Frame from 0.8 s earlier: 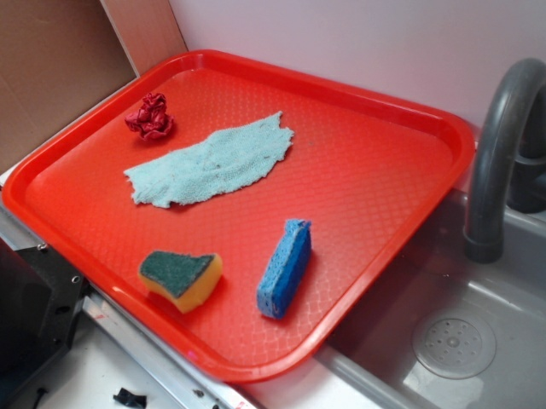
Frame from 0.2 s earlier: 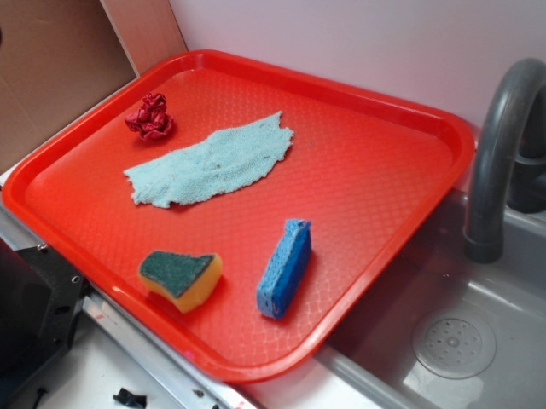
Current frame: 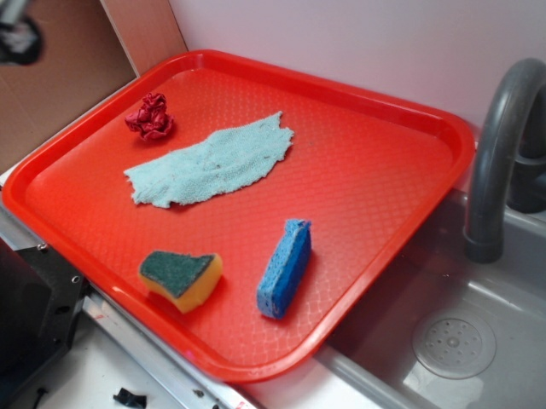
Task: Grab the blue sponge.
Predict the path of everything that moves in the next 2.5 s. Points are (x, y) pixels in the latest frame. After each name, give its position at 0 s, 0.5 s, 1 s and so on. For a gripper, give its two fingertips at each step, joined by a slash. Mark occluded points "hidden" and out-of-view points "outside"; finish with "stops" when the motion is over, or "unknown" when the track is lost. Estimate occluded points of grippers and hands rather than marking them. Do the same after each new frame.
blue sponge: (284, 268) (284, 268) (284, 268) (288, 271) (293, 275) (302, 282)
robot's right gripper: outside/(20, 51) (115, 127)/(183, 119) (233, 196)/(305, 195) (279, 254)/(350, 269) (293, 263)/(356, 283) (307, 270)/(341, 280)

